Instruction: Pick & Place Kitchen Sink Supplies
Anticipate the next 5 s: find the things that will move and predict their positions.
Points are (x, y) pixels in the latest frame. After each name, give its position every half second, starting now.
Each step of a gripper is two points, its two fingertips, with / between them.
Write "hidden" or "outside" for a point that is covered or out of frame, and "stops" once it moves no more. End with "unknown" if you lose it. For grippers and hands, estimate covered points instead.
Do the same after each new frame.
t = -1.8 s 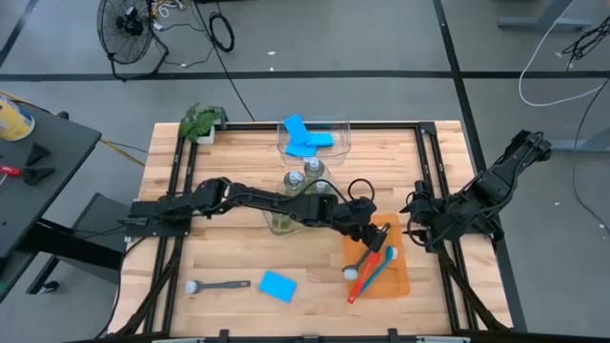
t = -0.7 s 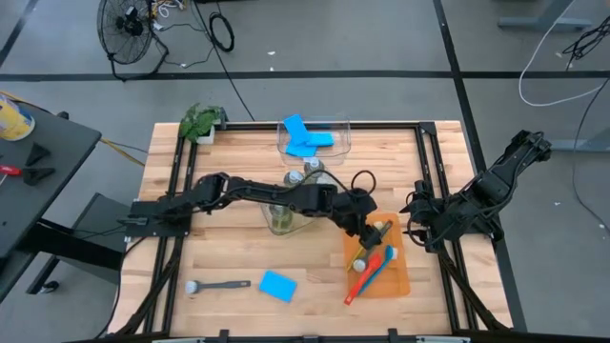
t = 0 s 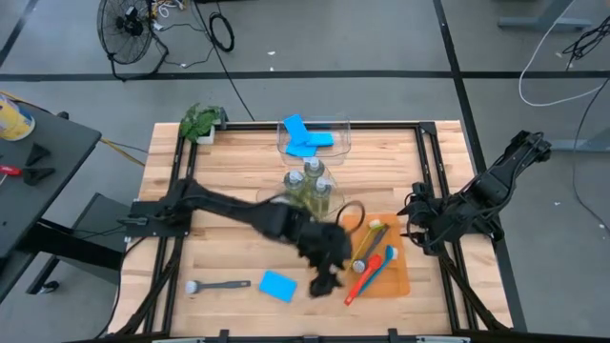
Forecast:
robot's left gripper: (344, 269)/(342, 286) (297, 281)/(290, 298) (280, 276)/(272, 291) (275, 271)/(268, 286) (273, 270)/(266, 283) (270, 277)/(266, 283) (267, 282)/(267, 282) (278, 279)/(278, 279) (282, 274)/(281, 276) (287, 275)/(279, 286) (282, 276)/(274, 287)
robot's right gripper: (400, 235)/(398, 216) (395, 240)/(392, 221) stops

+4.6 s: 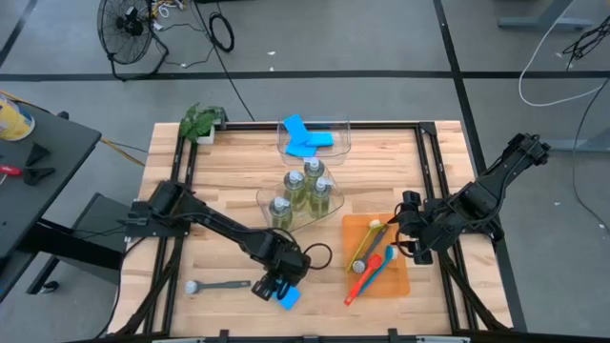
blue sponge: (284, 293) (281, 292) (283, 292) (303, 282) (330, 253) (323, 158) (310, 113) (304, 120) (299, 127) (295, 132) (295, 132)
robot's left gripper: (286, 275)/(278, 288) (280, 278)/(273, 288) (275, 282)/(275, 282) (300, 272)/(300, 273) (322, 241)/(322, 241) (314, 154)/(314, 154) (302, 112)/(302, 112) (295, 121)/(295, 121) (292, 121)/(293, 125) (289, 115)/(294, 130) (282, 127)/(288, 143)
robot's right gripper: (391, 244)/(388, 224) (391, 243)/(388, 224) (391, 243)/(388, 223) (391, 243)/(388, 223) (391, 243)/(388, 223) (388, 243)/(386, 223) (384, 235)/(384, 216) (379, 228)/(383, 210) (377, 221)/(381, 204) (377, 218)/(379, 199) (377, 215)/(379, 196)

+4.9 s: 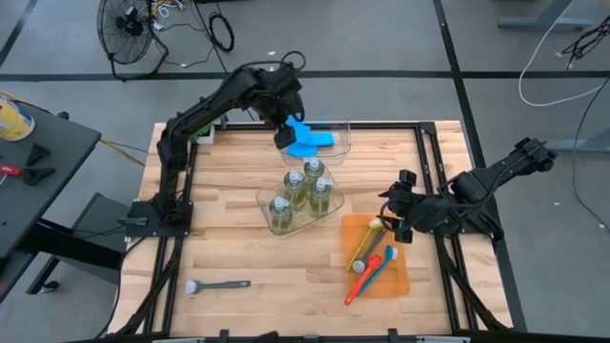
grey dish brush with white bristles: (216, 286) (216, 286) (216, 286) (216, 286) (216, 286) (216, 286) (216, 286) (216, 286) (227, 285) (241, 284) (255, 282)
robot's left gripper: (285, 123)/(291, 139) (272, 142)/(280, 162) (269, 197)/(272, 220) (243, 233)/(243, 255) (221, 265)/(220, 286) (207, 279)/(206, 299) (205, 279)/(205, 299) (201, 284)/(200, 299) (198, 292)/(197, 296) (203, 299)/(203, 302) (235, 288)/(234, 292)

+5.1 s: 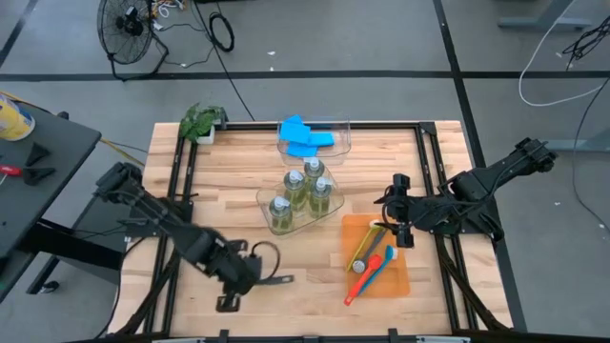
grey dish brush with white bristles: (257, 282) (285, 255) (308, 232) (334, 231) (331, 219) (340, 199) (345, 187) (345, 187) (346, 188) (353, 191) (366, 211)
robot's left gripper: (244, 284)/(244, 289) (275, 258)/(275, 262) (299, 237)/(299, 241) (326, 240)/(326, 243) (323, 225)/(323, 229) (335, 197)/(335, 202) (340, 194)/(340, 199) (339, 195)/(340, 199) (339, 193)/(340, 199) (332, 181)/(334, 199) (293, 167)/(295, 185)
robot's right gripper: (374, 223)/(374, 203) (381, 230)/(379, 210) (397, 218)/(395, 210) (406, 205)/(406, 205) (401, 205)/(401, 205) (385, 182)/(385, 180) (352, 191)/(354, 171) (338, 195)/(339, 173) (339, 185)/(340, 179) (341, 186)/(341, 179) (358, 214)/(358, 208)

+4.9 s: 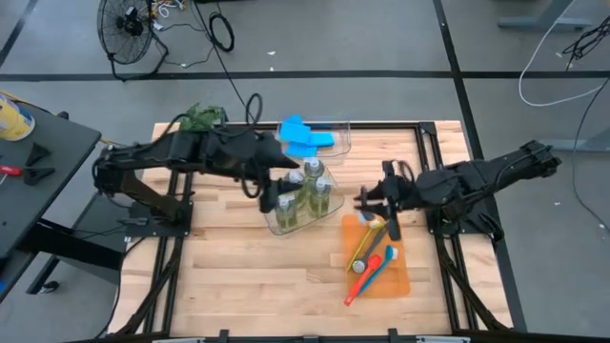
grey dish brush with white bristles: (364, 206) (373, 232) (379, 250) (380, 256) (382, 263) stops
robot's left gripper: (300, 167)/(303, 186) (285, 165)/(288, 182) (284, 166)/(286, 183) (281, 168)/(283, 185) (277, 179)/(278, 184) (273, 187)/(273, 188) (248, 185)/(248, 186) stops
robot's right gripper: (353, 204)/(353, 198) (378, 232)/(376, 226) (379, 253)/(375, 250) (383, 267)/(370, 255) (368, 258)/(363, 251) (356, 246)/(356, 245) (352, 224)/(352, 224) (362, 223)/(361, 222) (360, 218)/(360, 217) stops

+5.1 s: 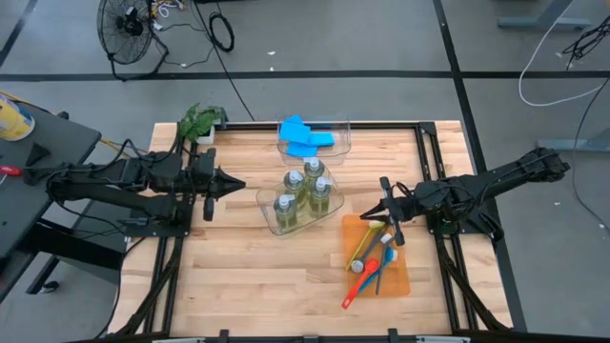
robot's right gripper: (360, 218)/(360, 217) (363, 220)/(363, 218) (370, 207)/(370, 206) (373, 206)/(373, 205) (378, 200)/(378, 199) (381, 190)/(381, 189) stops

